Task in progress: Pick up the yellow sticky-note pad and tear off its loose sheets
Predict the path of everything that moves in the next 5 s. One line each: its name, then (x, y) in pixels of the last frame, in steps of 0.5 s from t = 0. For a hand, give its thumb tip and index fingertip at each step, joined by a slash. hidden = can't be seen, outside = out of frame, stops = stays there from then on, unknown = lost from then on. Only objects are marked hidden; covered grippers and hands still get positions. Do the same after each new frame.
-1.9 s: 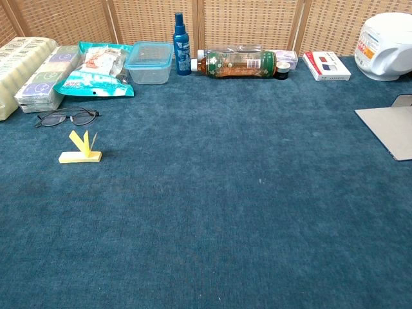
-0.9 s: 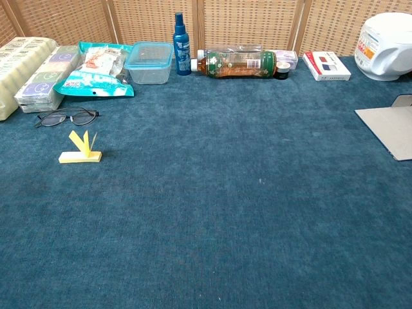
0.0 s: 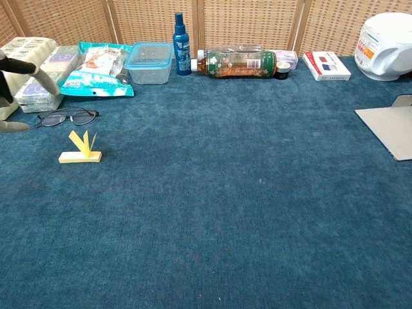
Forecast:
yellow sticky-note pad: (80, 157) (80, 157) (80, 157) (80, 157) (80, 157) (80, 157) (79, 157) (80, 155) (96, 133) (126, 122) (161, 123)
loose yellow sticky-note sheets: (84, 144) (84, 144) (84, 144) (84, 144) (84, 144) (84, 144) (83, 145) (80, 143) (96, 121) (127, 108) (164, 110)
left robot hand: (29, 127)/(57, 93) (33, 133)/(53, 116) (39, 149)/(55, 132) (59, 160)/(70, 146) (68, 159)/(76, 149) (68, 161)/(76, 150) (68, 162)/(75, 151) (69, 159)/(75, 147) (83, 134)/(94, 119) (113, 119)/(129, 103) (147, 120)/(165, 104)

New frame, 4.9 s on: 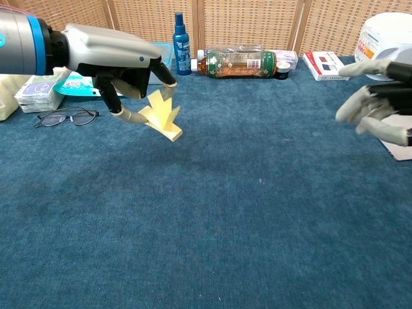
yellow sticky-note pad: (160, 124) (164, 123) (179, 132) (186, 134) (189, 135) (189, 136) (189, 140) (187, 144) stops
loose yellow sticky-note sheets: (163, 110) (167, 109) (183, 117) (190, 120) (192, 122) (191, 125) (188, 127) (191, 132) (192, 131) (193, 131) (195, 135)
left robot hand: (146, 120)/(164, 104) (150, 119)/(169, 104) (164, 127)/(185, 112) (172, 130)/(192, 114) (175, 132)/(194, 116) (175, 133)/(194, 118) (174, 138)/(194, 121) (173, 140)/(193, 125) (172, 138)/(191, 123) (172, 137)/(188, 122) (171, 138)/(183, 128)
right robot hand: (361, 122)/(339, 72) (326, 129)/(308, 114) (274, 123)/(255, 105) (242, 134)/(219, 107) (222, 143)/(198, 113) (216, 144)/(192, 115) (210, 142)/(188, 116) (208, 144)/(188, 122) (205, 145)/(189, 119) (203, 145)/(189, 121) (200, 140)/(189, 134)

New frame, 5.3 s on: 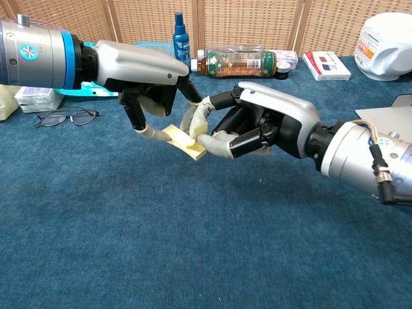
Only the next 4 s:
yellow sticky-note pad: (185, 142) (182, 143) (168, 144) (150, 145) (157, 134) (185, 153) stops
loose yellow sticky-note sheets: (195, 136) (192, 136) (204, 138) (223, 140) (248, 163) (244, 171) stops
left robot hand: (170, 138)/(182, 130) (167, 142)/(180, 134) (154, 144)/(166, 136) (136, 142)/(148, 136) (145, 132)/(155, 126) (164, 130)/(192, 113) (121, 117)/(158, 80) outside outside
right robot hand: (198, 138)/(193, 136) (196, 137)/(191, 135) (206, 134)/(201, 132) (221, 130)/(216, 127) (268, 127)/(245, 98) (297, 111)/(281, 63) (317, 101)/(299, 54) (377, 113)/(355, 71) outside

